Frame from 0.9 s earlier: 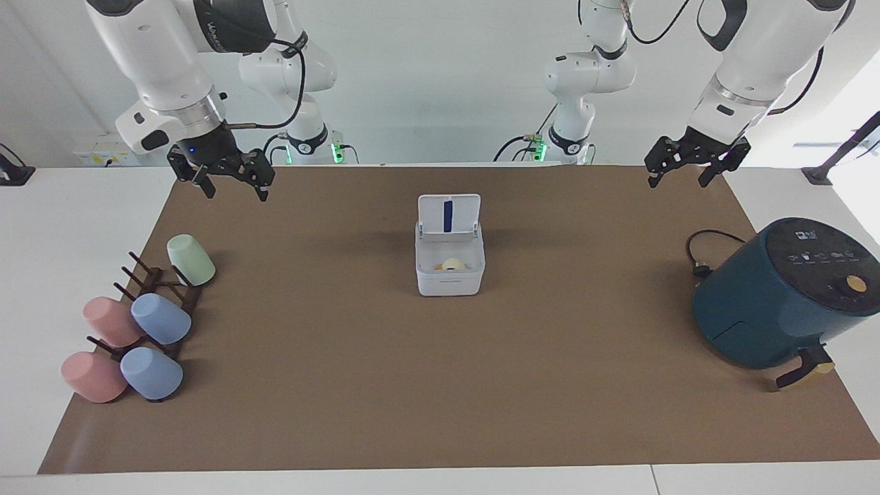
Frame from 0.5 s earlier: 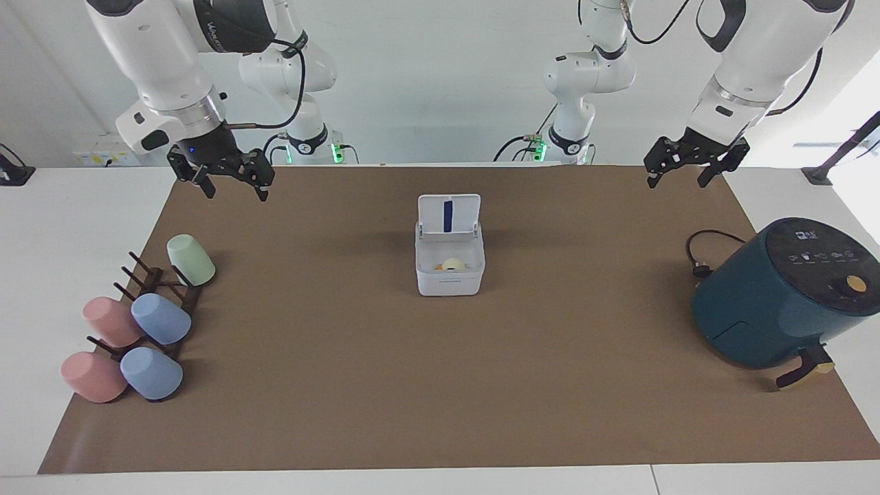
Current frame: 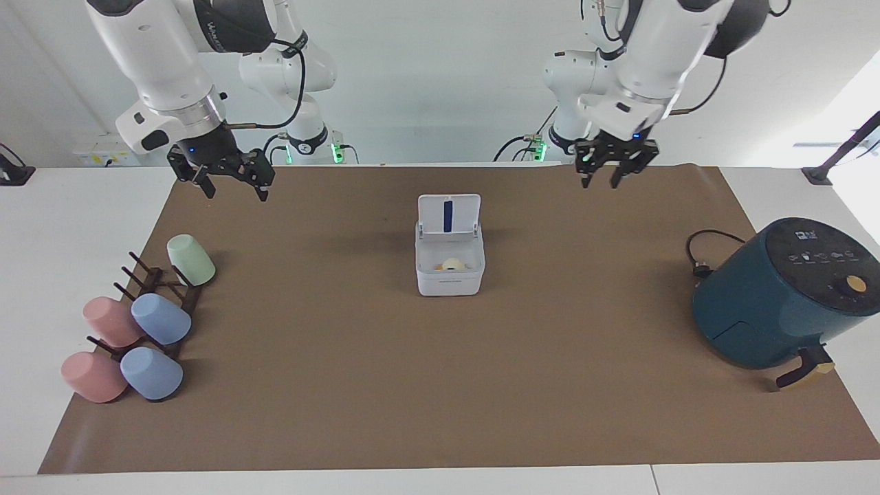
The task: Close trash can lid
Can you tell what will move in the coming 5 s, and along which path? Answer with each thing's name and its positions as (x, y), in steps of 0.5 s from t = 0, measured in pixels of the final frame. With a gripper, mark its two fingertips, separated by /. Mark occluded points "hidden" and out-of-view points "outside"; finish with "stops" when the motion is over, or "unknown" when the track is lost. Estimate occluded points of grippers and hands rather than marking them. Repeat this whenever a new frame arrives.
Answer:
white trash can lid: (448, 213) (448, 213) (448, 214) (450, 227) (450, 239) stops
robot's left gripper: (588, 185)/(617, 185) (466, 171)/(466, 171) (452, 200)/(452, 200) (468, 231)/(468, 231) (462, 257)/(462, 257) (460, 266)/(461, 266) (459, 267)/(460, 267) (461, 264)/(462, 264) (539, 256)/(540, 256) (635, 226)/(663, 227) (644, 185)/(689, 186)

